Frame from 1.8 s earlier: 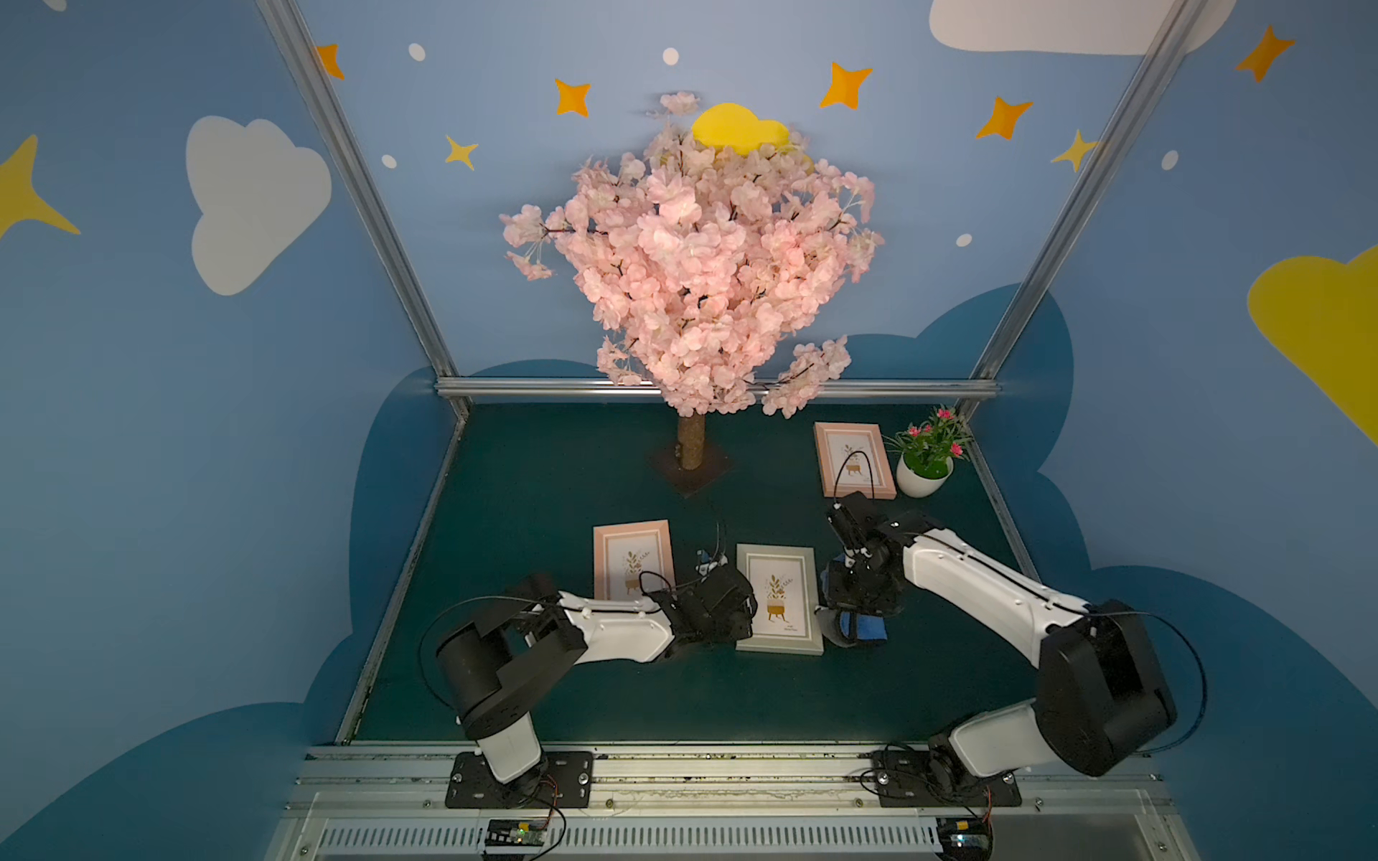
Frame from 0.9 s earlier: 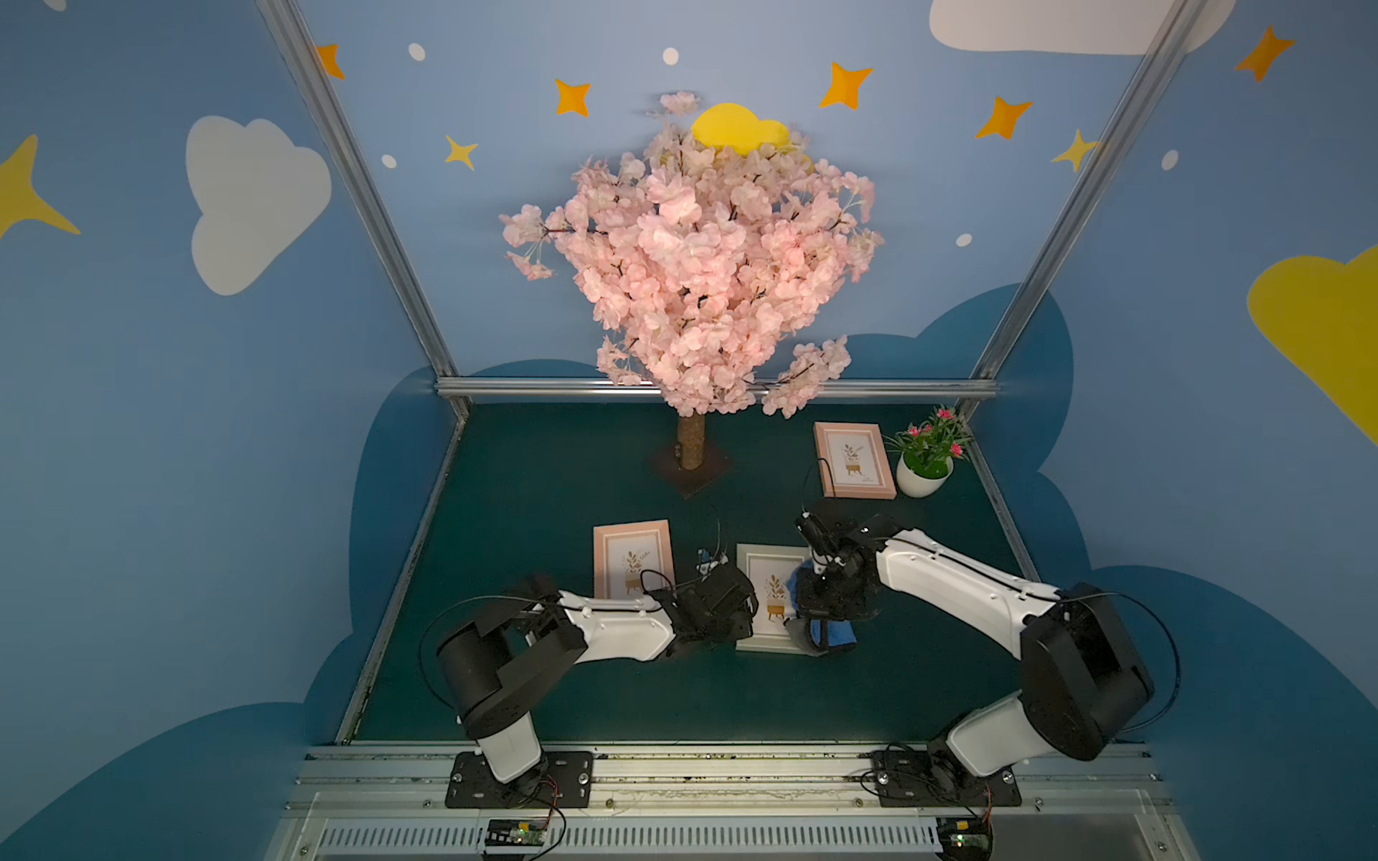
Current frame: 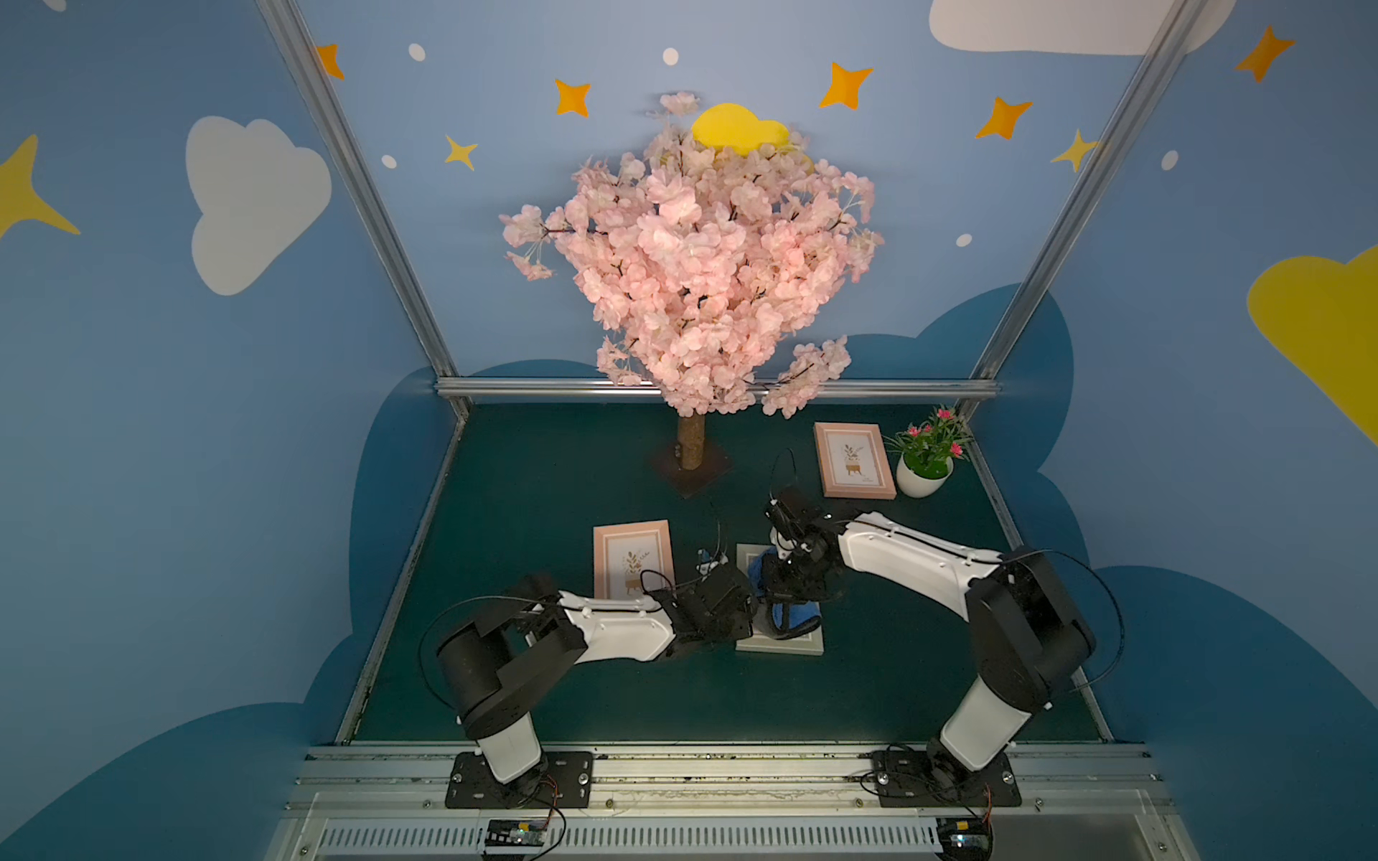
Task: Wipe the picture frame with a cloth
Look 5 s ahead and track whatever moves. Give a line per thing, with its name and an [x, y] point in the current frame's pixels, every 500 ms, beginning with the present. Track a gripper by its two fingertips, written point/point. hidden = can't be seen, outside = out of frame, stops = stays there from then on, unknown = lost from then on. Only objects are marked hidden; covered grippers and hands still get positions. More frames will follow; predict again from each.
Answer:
blue and grey cloth: [784, 594] [799, 573] [799, 573] [809, 592] [815, 620] [811, 615] [805, 601] [800, 590] [791, 582] [770, 585] [756, 596]
left gripper: [741, 616]/[741, 629] [741, 616]/[741, 629] [741, 616]/[741, 629] [741, 616]/[741, 629] [734, 619]/[734, 632] [733, 620]/[733, 633] [734, 620]/[734, 633] [734, 613]/[733, 632] [736, 602]/[731, 629] [754, 591]/[747, 625] [760, 598]/[758, 612]
right gripper: [779, 598]/[779, 607] [795, 575]/[795, 583] [795, 575]/[795, 583] [803, 595]/[803, 604] [809, 625]/[809, 633] [804, 619]/[804, 628] [797, 605]/[797, 613] [791, 593]/[791, 602] [780, 587]/[780, 595] [760, 597]/[760, 605] [747, 607]/[749, 617]

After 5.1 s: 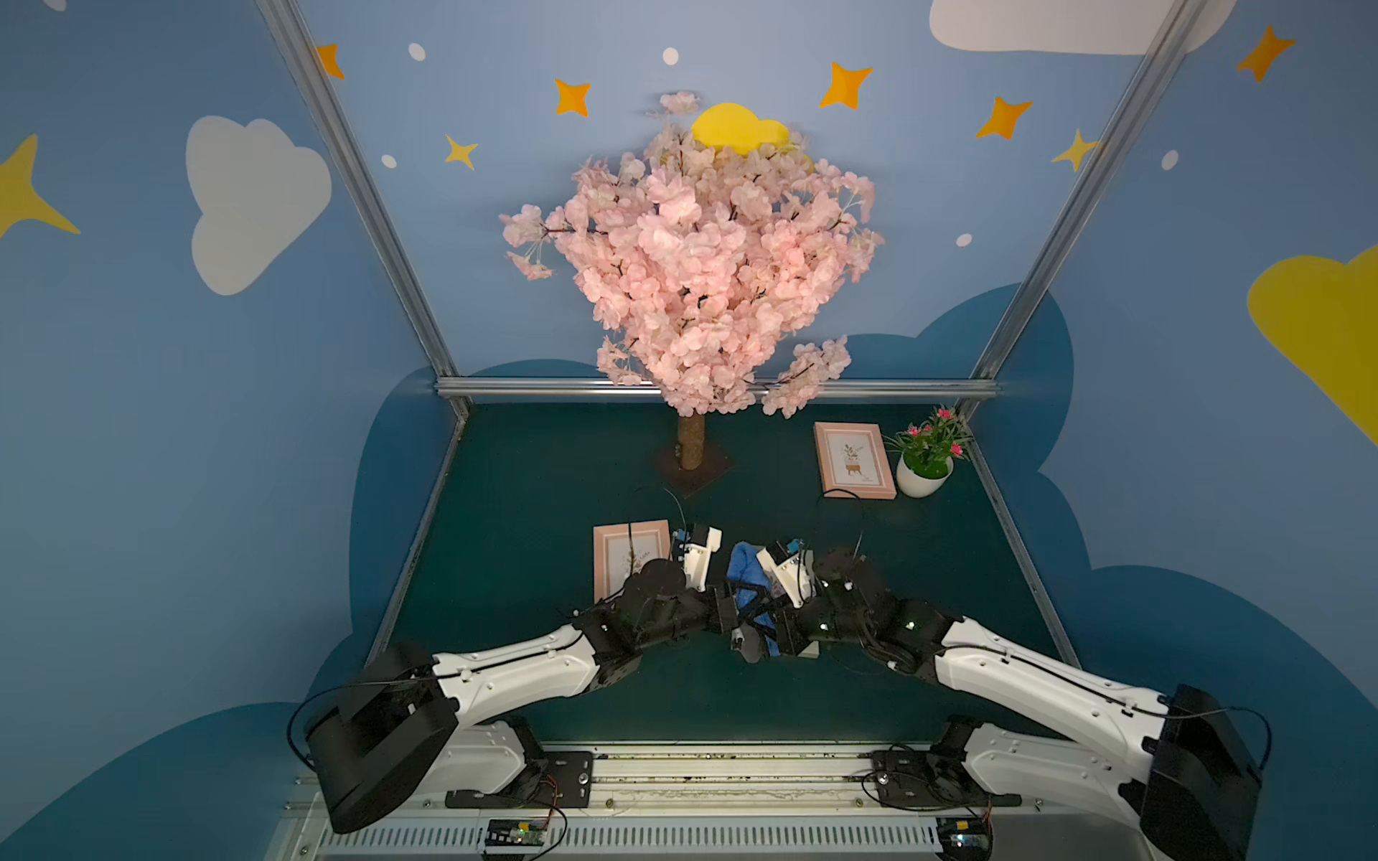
blue and grey cloth: [754, 598] [717, 583] [698, 570] [721, 579] [745, 577] [729, 575] [717, 575] [732, 570] [712, 596] [705, 590] [716, 597]
grey-green picture frame: [775, 601] [775, 601] [775, 601] [775, 601] [770, 601] [751, 599] stops
left gripper: [760, 601]/[760, 609] [726, 583]/[726, 592] [717, 573]/[717, 581] [728, 583]/[728, 592] [747, 582]/[747, 590] [732, 579]/[732, 588] [721, 577]/[721, 586] [738, 572]/[738, 580] [721, 598]/[721, 607] stops
right gripper: [745, 609]/[747, 620] [745, 603]/[767, 637] [795, 598]/[803, 624] [805, 618]/[807, 633] [803, 616]/[806, 631] [788, 614]/[790, 627] stops

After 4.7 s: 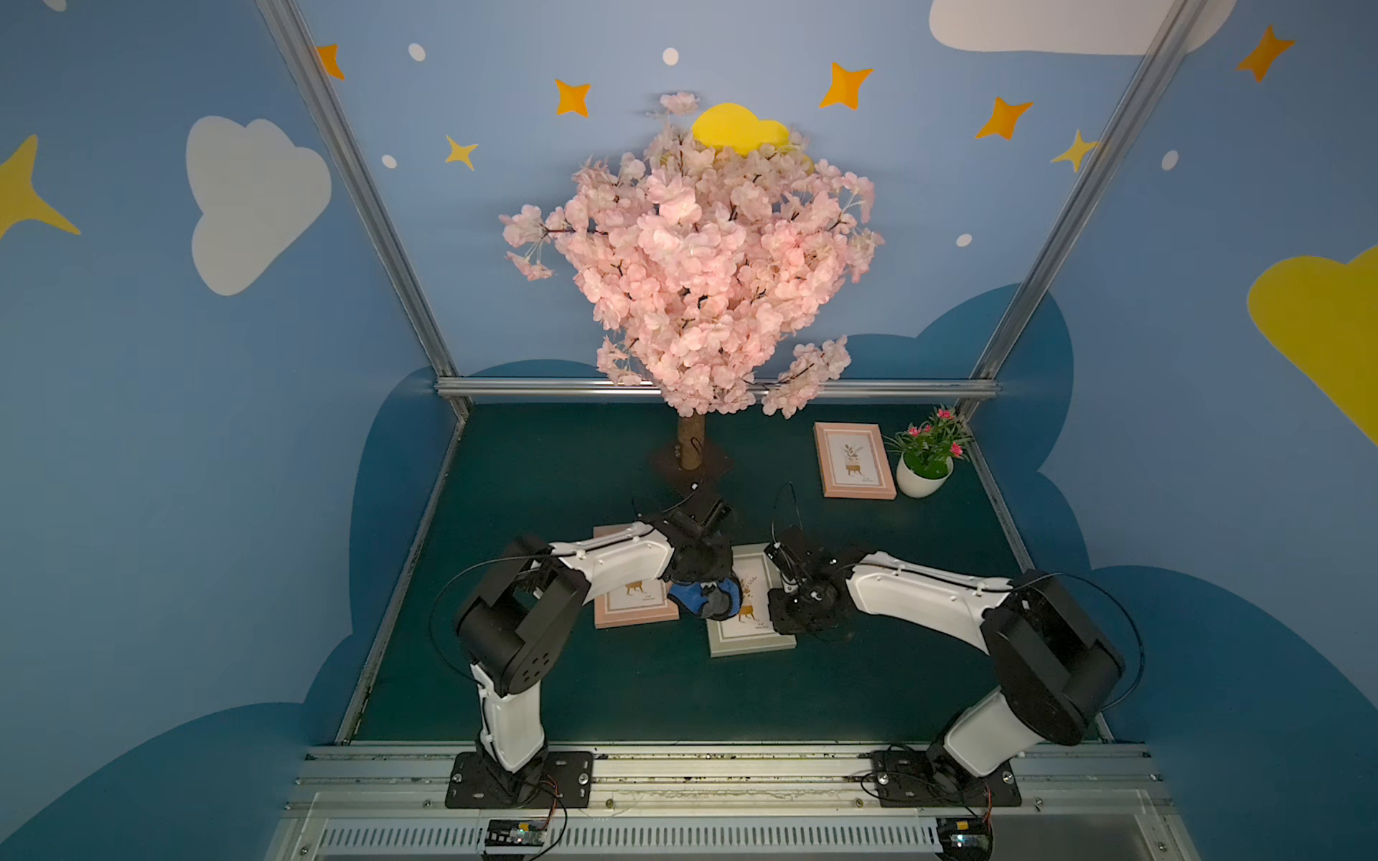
blue and grey cloth: [704, 583] [724, 606] [736, 614] [737, 602] [737, 603] [728, 594] [722, 610] [737, 632] [734, 623] [723, 600] [725, 577]
left gripper: [715, 585]/[715, 594] [730, 607]/[730, 616] [739, 615]/[739, 623] [741, 604]/[741, 613] [741, 606]/[741, 615] [733, 595]/[733, 604] [727, 610]/[727, 619] [741, 632]/[741, 640] [738, 623]/[738, 632] [728, 601]/[728, 610] [731, 579]/[731, 588]

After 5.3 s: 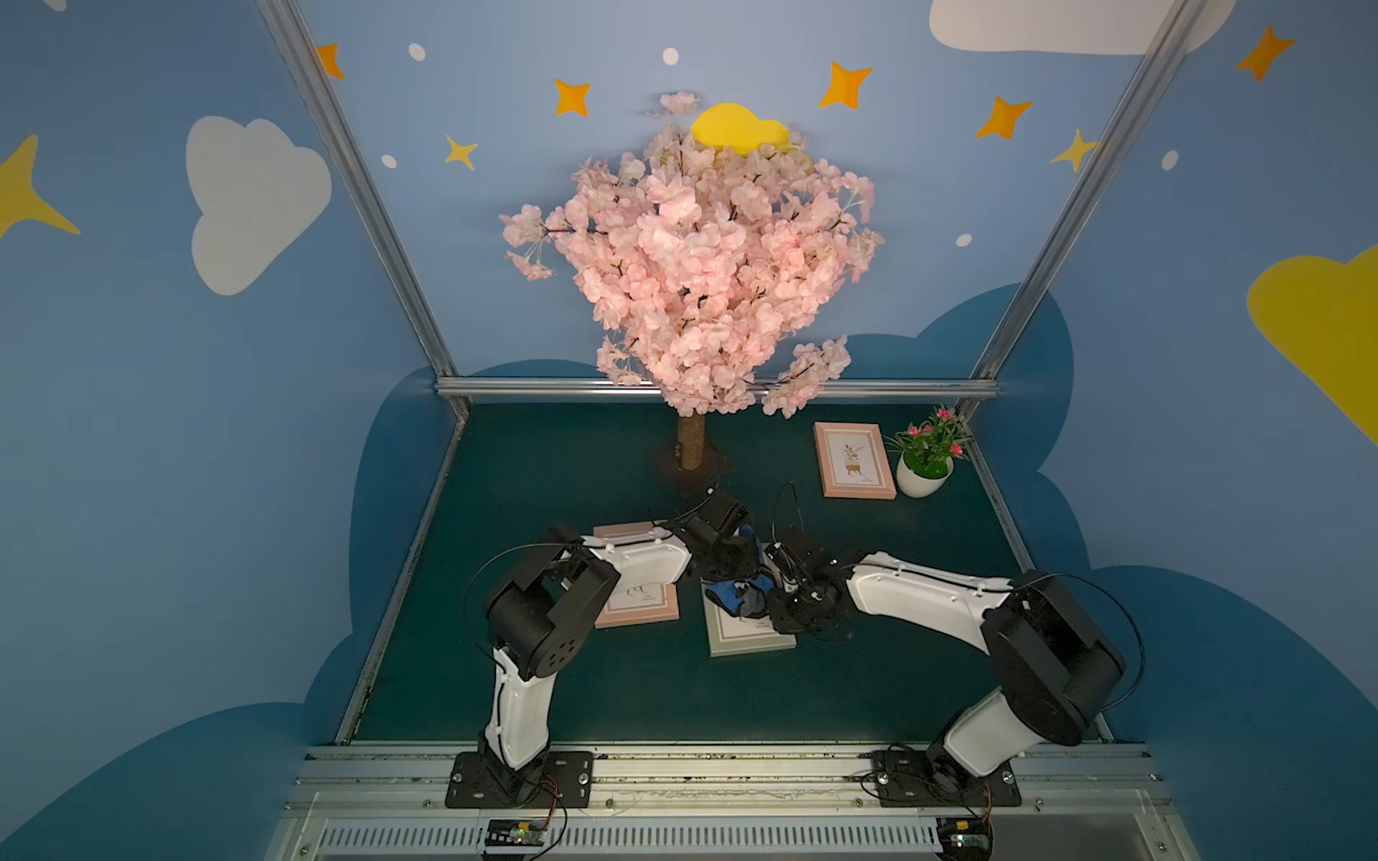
blue and grey cloth: [736, 577] [733, 580] [715, 609] [712, 631] [714, 632] [730, 615] [724, 583] [711, 582] [716, 612] [709, 622] [715, 635]
left gripper: [745, 579]/[745, 588] [740, 583]/[740, 591] [721, 613]/[721, 621] [719, 632]/[719, 641] [719, 633]/[719, 641] [735, 617]/[735, 626] [730, 585]/[730, 594] [717, 585]/[717, 594] [722, 616]/[722, 624] [717, 624]/[717, 632] [723, 635]/[723, 644]

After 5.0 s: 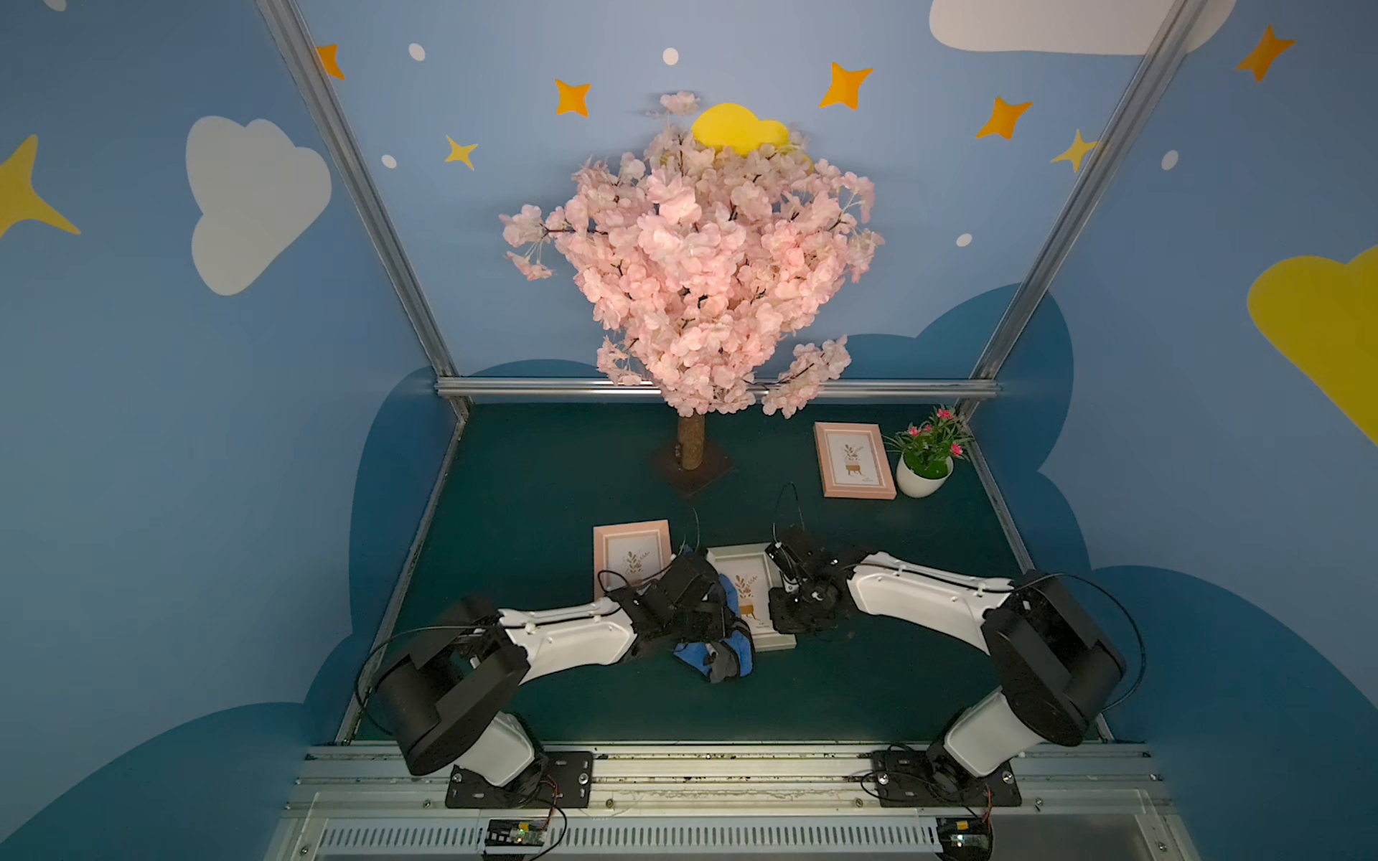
blue and grey cloth: [715, 635] [681, 598] [657, 578] [659, 581] [702, 583] [754, 579] [765, 582] [779, 554] [831, 481] [849, 471] [847, 498]
grey-green picture frame: [747, 598] [729, 592] [696, 579] [676, 573] stops
pink picture frame: [635, 573] [630, 572] [615, 570] [596, 568] stops
left gripper: [723, 635]/[723, 644] [698, 595]/[698, 604] [675, 576]/[675, 585] [674, 579]/[674, 588] [713, 577]/[713, 585] [764, 579]/[764, 588] [769, 578]/[768, 592] [745, 565]/[738, 604] [694, 568]/[679, 609] [693, 579]/[676, 618] [704, 581]/[689, 618]
right gripper: [782, 613]/[784, 626] [762, 604]/[764, 617] [730, 588]/[732, 605] [715, 577]/[717, 598] [764, 592]/[782, 622] [767, 601]/[779, 635] [761, 597]/[768, 618] [774, 567]/[774, 576] [823, 486]/[823, 495] [842, 473]/[842, 481] [840, 500]/[840, 509]

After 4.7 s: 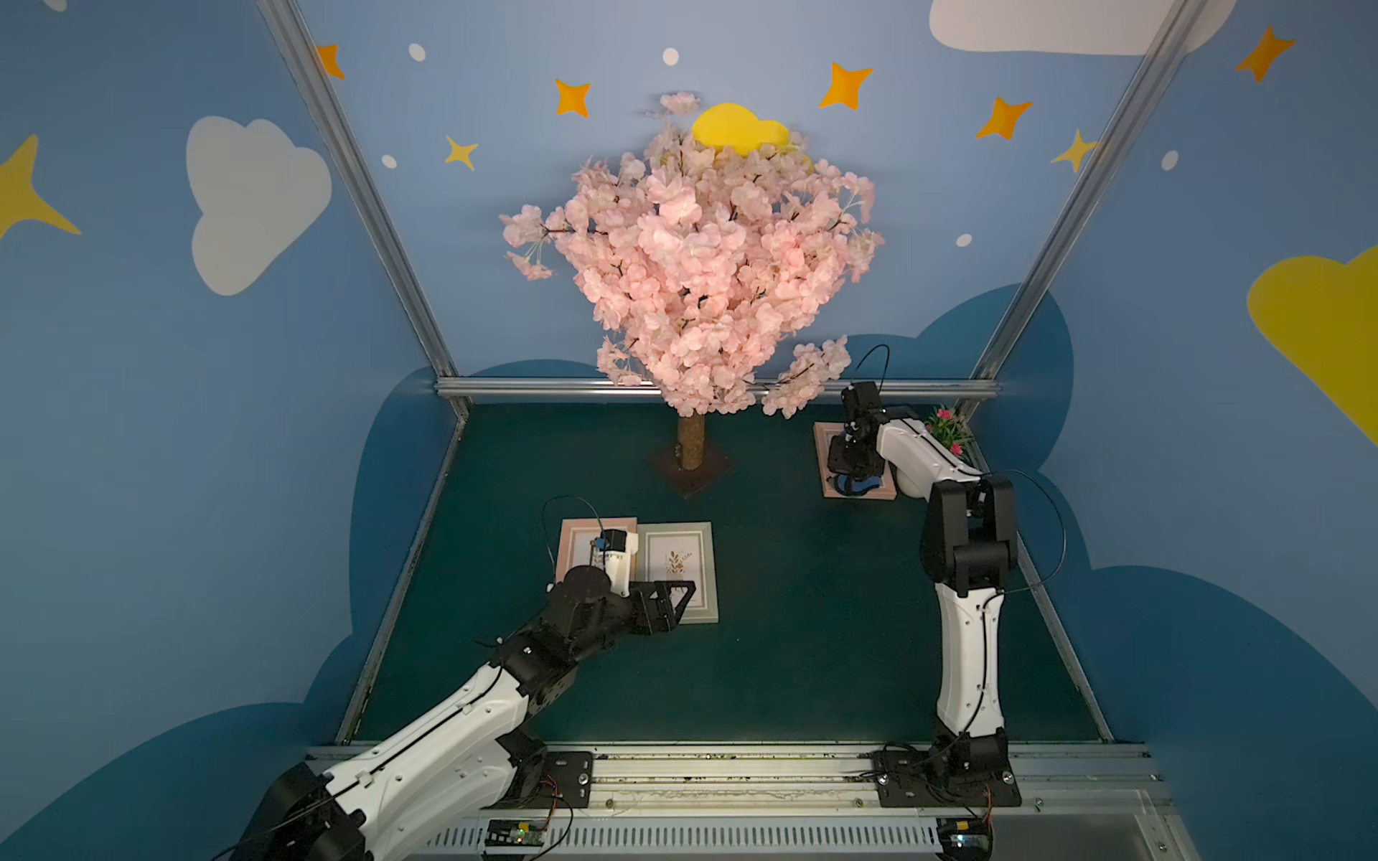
blue and grey cloth: [855, 471] [841, 516] [828, 561] [839, 575] [865, 569] [854, 582] [838, 597] [829, 601] [849, 563] [822, 590] [829, 564]
pink picture frame: [855, 461] [840, 504] [826, 547] [818, 571] [814, 581] [807, 584] [799, 587] stops
left gripper: [695, 583]/[678, 622] [710, 580]/[696, 616] [724, 576]/[714, 610] [756, 584]/[749, 611] [797, 598]/[793, 618] [787, 601]/[783, 619] [772, 604]/[768, 621] [760, 607]/[756, 622] stops
right gripper: [848, 471]/[848, 480] [835, 520]/[835, 528] [821, 568]/[821, 577] [831, 582]/[831, 590] [856, 573]/[856, 582] [846, 587]/[846, 595] [831, 602]/[831, 610] [822, 605]/[822, 613] [842, 562]/[842, 570] [815, 593]/[815, 601] [823, 565]/[823, 573]

